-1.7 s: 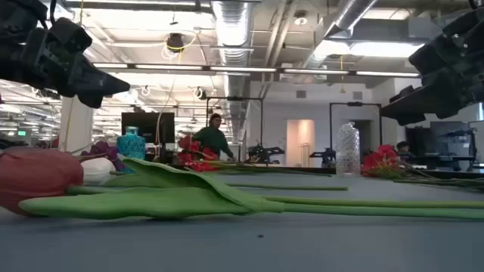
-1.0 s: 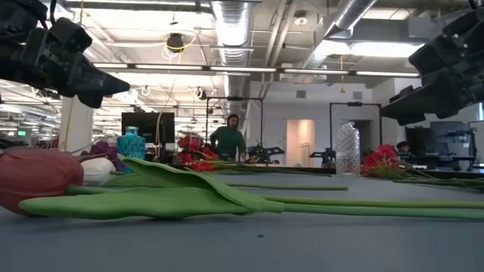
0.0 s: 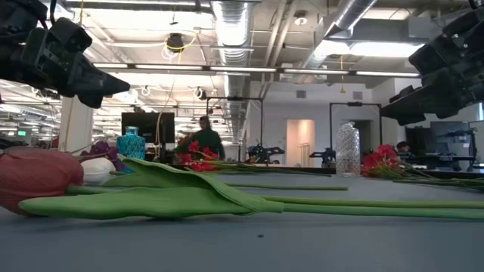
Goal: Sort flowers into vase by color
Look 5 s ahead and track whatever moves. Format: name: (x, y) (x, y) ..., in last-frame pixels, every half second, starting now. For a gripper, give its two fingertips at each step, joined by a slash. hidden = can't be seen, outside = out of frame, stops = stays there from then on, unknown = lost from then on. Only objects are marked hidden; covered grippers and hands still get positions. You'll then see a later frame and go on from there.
robot's left gripper: (127, 88)/(127, 88) (127, 88)/(127, 88) (129, 88)/(129, 88) (122, 74)/(122, 74) (126, 52)/(126, 52) (142, 65)/(142, 65) (155, 73)/(154, 73) (163, 75)/(159, 68) (163, 78)/(157, 70) (160, 85)/(154, 78) (160, 86)/(154, 78)
robot's right gripper: (390, 112)/(380, 117) (390, 112)/(380, 116) (389, 114)/(379, 116) (379, 84)/(370, 87) (368, 21)/(361, 30) (343, 42)/(336, 49) (367, 64)/(354, 69) (398, 121)/(380, 117) (414, 151)/(398, 153) (440, 160)/(423, 163) (434, 153)/(429, 151)

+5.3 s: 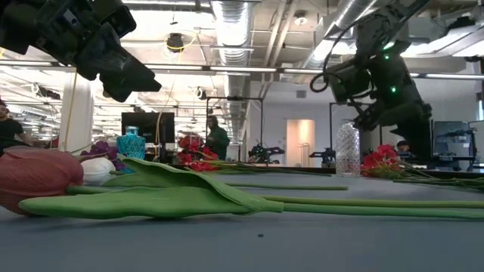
red flower bunch: (395, 165) (395, 165) (395, 165) (393, 165) (383, 158) (376, 82) (365, 44) (356, 27) (353, 42) (350, 57) (349, 70)
robot's left gripper: (159, 87)/(154, 78) (157, 91)/(152, 82) (156, 93)/(151, 85) (154, 97)/(149, 90) (154, 97)/(149, 90) stops
robot's right gripper: (432, 163)/(434, 162) (427, 170)/(433, 168) (423, 179)/(433, 176) (429, 189)/(435, 187) (435, 165)/(435, 165) (393, 103)/(394, 103) (348, 45)/(348, 45) (351, 72)/(351, 72) (344, 89)/(344, 89) (345, 106)/(347, 107) (344, 104)/(352, 106)

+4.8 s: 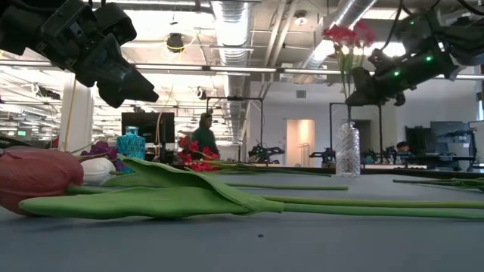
red flower bunch: (349, 66) (349, 76) (350, 83) stops
red flower bunch: (224, 162) (224, 162) (224, 162) (224, 162) (224, 162) (224, 162) (226, 163) (232, 163) (243, 99) (286, 45) (320, 37)
robot's left gripper: (157, 97)/(153, 89) (157, 97)/(153, 89) (157, 97)/(153, 89) (152, 106)/(148, 98) (152, 120)/(149, 116) (154, 118)/(150, 112) stops
robot's right gripper: (345, 102)/(349, 103) (351, 115)/(362, 117) (368, 108)/(377, 110) (373, 90)/(377, 102) (311, 75)/(313, 92) (258, 133)/(265, 134) (275, 171)/(281, 168) (282, 177)/(283, 176) (264, 106)/(264, 106) (309, 64)/(309, 64) (334, 71)/(334, 71)

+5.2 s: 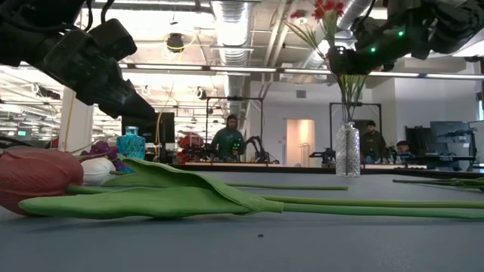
red flower bunch: (327, 42) (327, 57) (330, 59) (332, 66) (330, 68) (331, 68) stops
robot's right gripper: (334, 72)/(334, 72) (329, 87)/(329, 87) (336, 87)/(337, 87) (340, 98)/(341, 98) (338, 99)/(341, 99) (338, 98)/(341, 97) (337, 93)/(351, 90) (341, 96)/(353, 93) (351, 78)/(353, 89) (264, 80)/(267, 95) (195, 172)/(208, 169)

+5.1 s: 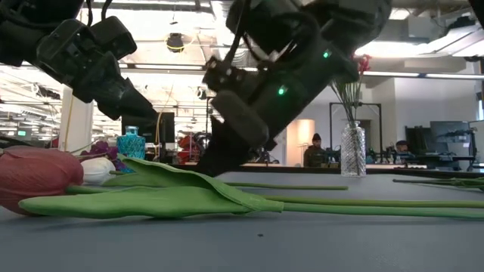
white tulip: (174, 180) (180, 181) (257, 147) (243, 96) (228, 45) (217, 4) (218, 7) (211, 14) (205, 27) (204, 32) (243, 27)
robot's left gripper: (156, 114)/(151, 109) (156, 115)/(151, 110) (152, 122)/(148, 118) (178, 82)/(176, 75) (219, 36)/(215, 24) (229, 40)/(227, 29) (228, 35)/(227, 32) (222, 45)/(222, 45) (206, 69)/(206, 69) (205, 78)/(205, 78) (204, 79)/(204, 77)
robot's right gripper: (192, 181)/(205, 178) (212, 202)/(212, 201) (274, 149)/(274, 149) (295, 33)/(295, 34) outside outside outside outside/(202, 7) (205, 15)/(208, 32) (189, 24)/(193, 35) (198, 31)/(199, 32)

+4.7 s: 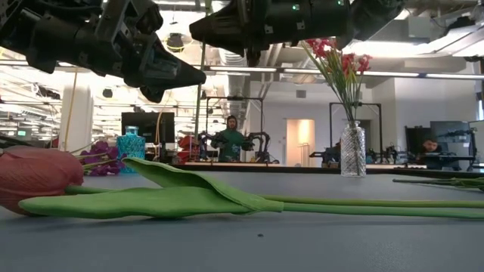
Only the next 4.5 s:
white tulip: (204, 32) (269, 25) (337, 24) (367, 27) (369, 35) (357, 54) (347, 73) (346, 76) (347, 86) (350, 84)
robot's left gripper: (205, 78)/(205, 78) (201, 86)/(200, 83) (196, 95)/(195, 92) stops
robot's right gripper: (190, 29)/(192, 34) (237, 29)/(237, 30) (345, 38)/(346, 38) (359, 49)/(360, 49) (356, 57)/(357, 57) (350, 73)/(351, 73) (343, 93)/(343, 93) (343, 97)/(344, 97) (343, 106)/(351, 105) (346, 110)/(359, 106)

